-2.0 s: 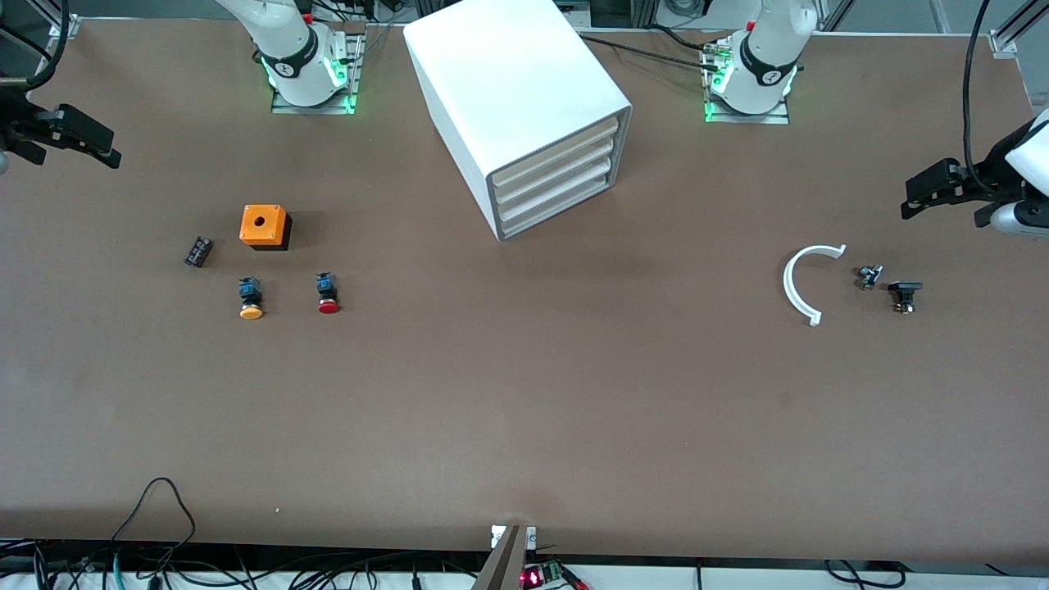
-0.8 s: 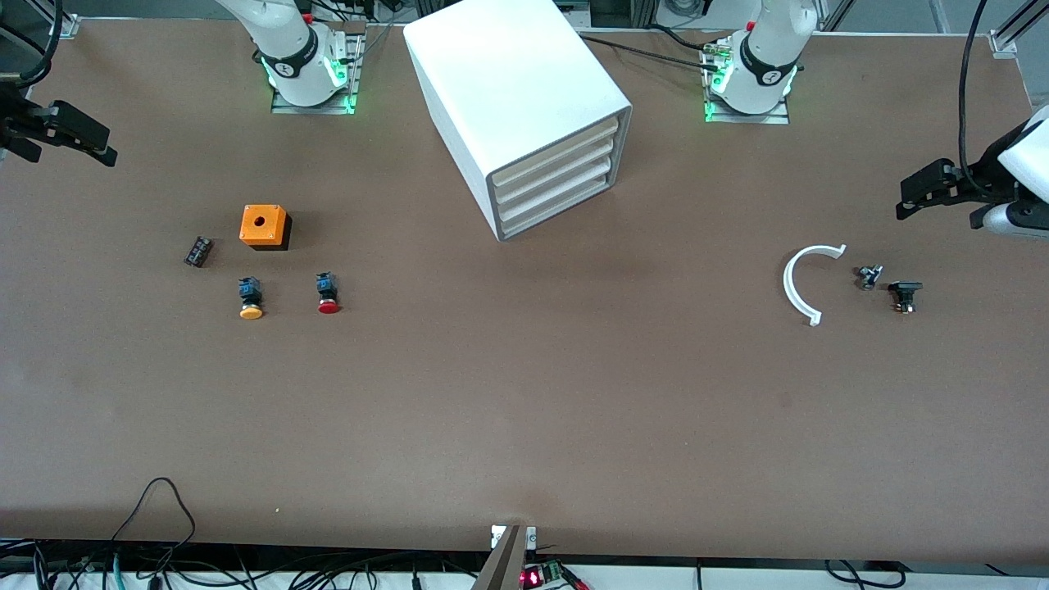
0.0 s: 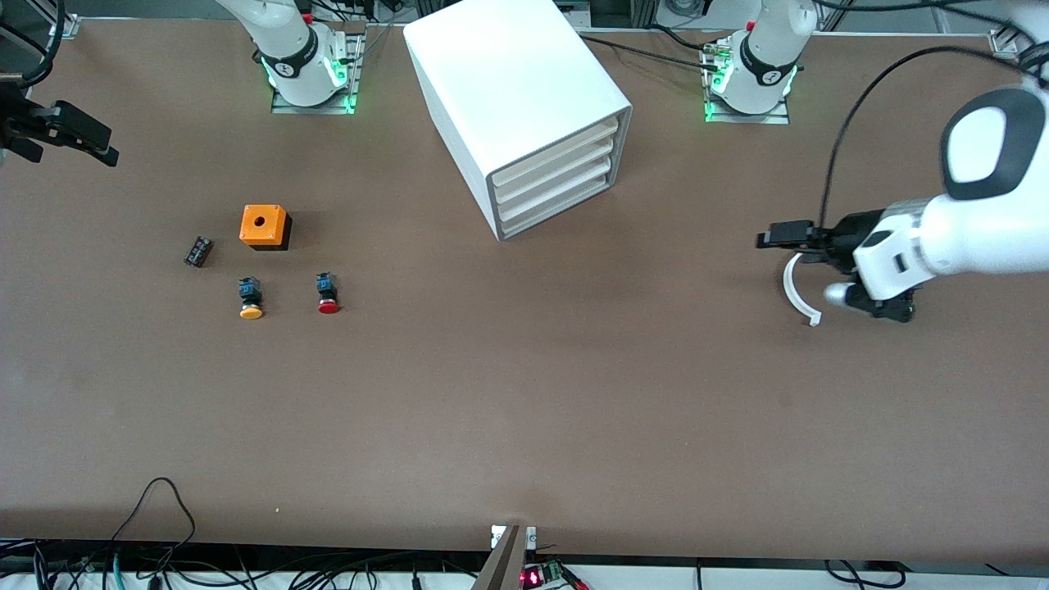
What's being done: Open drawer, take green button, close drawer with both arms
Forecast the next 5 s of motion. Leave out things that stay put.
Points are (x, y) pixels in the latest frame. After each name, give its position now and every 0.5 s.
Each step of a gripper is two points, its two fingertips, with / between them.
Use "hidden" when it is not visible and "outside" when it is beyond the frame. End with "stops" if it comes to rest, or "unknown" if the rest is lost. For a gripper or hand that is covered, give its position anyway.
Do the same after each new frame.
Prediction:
white drawer: (521, 154) (521, 154) (521, 154) (521, 154) (521, 154) (525, 157) (543, 178) (575, 220) (580, 228) stops
robot's left gripper: (761, 242)/(803, 255) (640, 264)/(674, 274) (586, 224)/(618, 235) (568, 196)/(596, 205) (562, 180)/(588, 189) (556, 178)/(573, 183) (583, 220)/(592, 222) (618, 263)/(628, 266) (677, 282)/(715, 299) (773, 283)/(820, 303) (873, 237)/(932, 247)
robot's right gripper: (42, 156)/(112, 160) (47, 160)/(116, 164) (59, 172)/(126, 175) (67, 183)/(132, 186) (86, 181)/(149, 183) (121, 209)/(180, 210) (185, 224)/(242, 216) (246, 243)/(301, 226) (336, 260)/(384, 232) (456, 268)/(489, 225) (552, 256)/(569, 209)

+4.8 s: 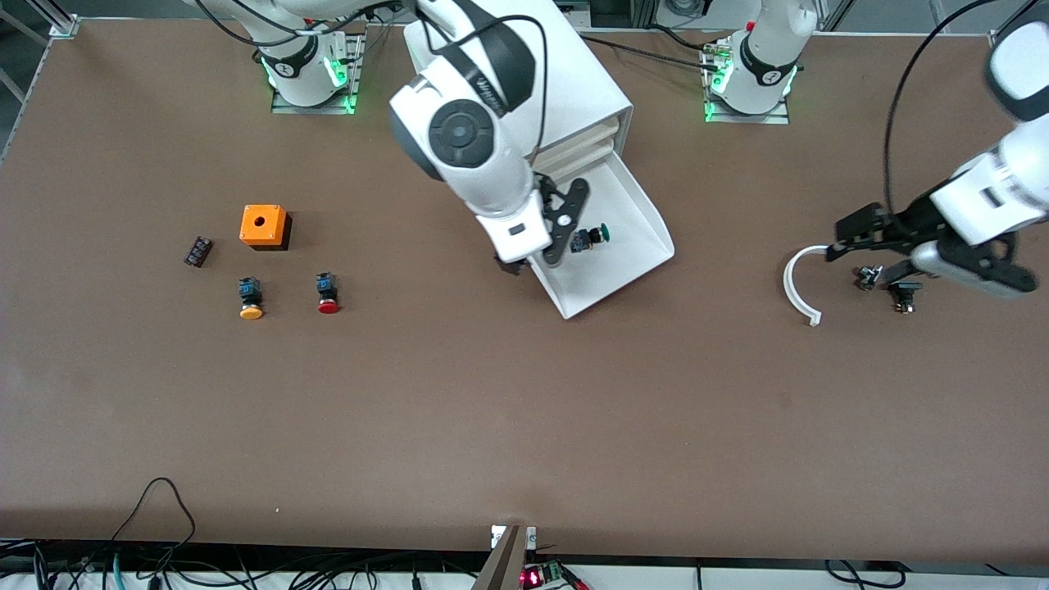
green push button: (588, 238) (588, 238) (588, 238) (588, 238) (588, 238) (588, 238) (588, 238) (604, 232) (580, 266) (486, 323) (414, 331)
robot's left gripper: (831, 256)/(885, 275) (886, 219)/(950, 211) (891, 219)/(956, 209) (891, 219)/(956, 209) (892, 219)/(956, 209) (893, 224)/(959, 219) (892, 225)/(959, 220) (885, 230)/(950, 225) (861, 247)/(921, 242) (776, 272)/(827, 273) (684, 288)/(729, 283)
robot's right gripper: (527, 263)/(548, 215) (573, 252)/(581, 206) (571, 262)/(566, 218) (577, 256)/(570, 213) (582, 259)/(575, 217) (583, 260)/(577, 230) (582, 256)/(578, 237) (595, 248)/(593, 230) (570, 269)/(580, 249) (460, 330)/(481, 319) (381, 317)/(402, 313)

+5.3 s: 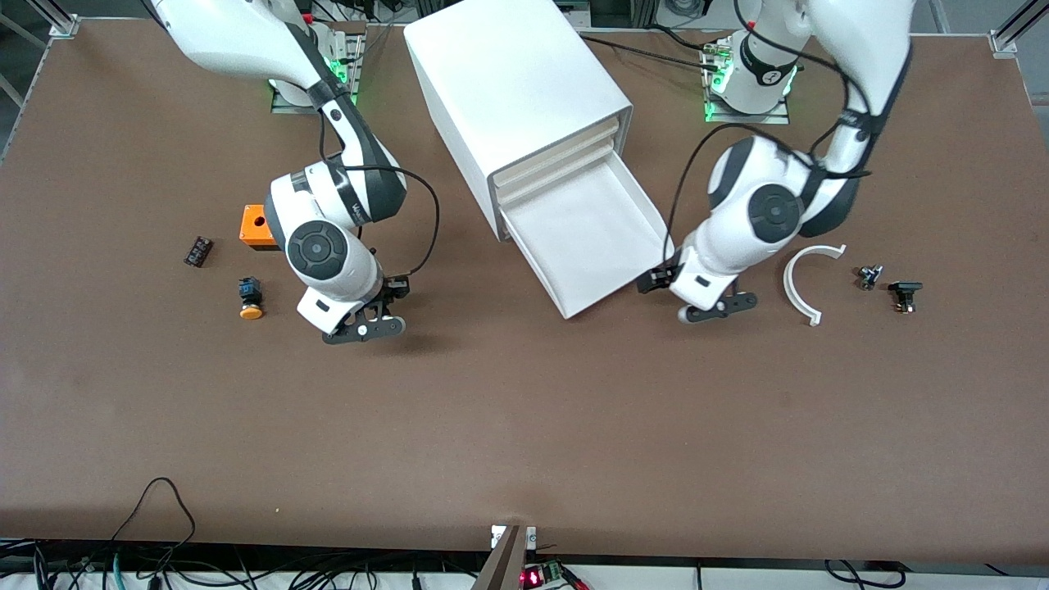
white drawer: (582, 231) (582, 231) (566, 210) (529, 162) (524, 157) stops
green push button: (387, 318) (388, 297) (388, 289) stops
robot's left gripper: (643, 288)/(685, 278) (607, 302)/(645, 289) (594, 280)/(632, 270) (562, 227)/(603, 223) (547, 208)/(587, 208) (546, 207)/(587, 207) (602, 267)/(644, 258) (751, 275)/(801, 265) (847, 224)/(912, 219) (873, 219)/(940, 211) (873, 219)/(940, 211)
robot's right gripper: (367, 301)/(387, 298) (374, 291)/(393, 290) (376, 282)/(395, 283) (362, 284)/(402, 290) (324, 276)/(377, 286) (238, 271)/(297, 283) (145, 233)/(211, 242) (65, 221)/(138, 224) (36, 201)/(108, 203) (42, 197)/(110, 200) (55, 202)/(122, 204)

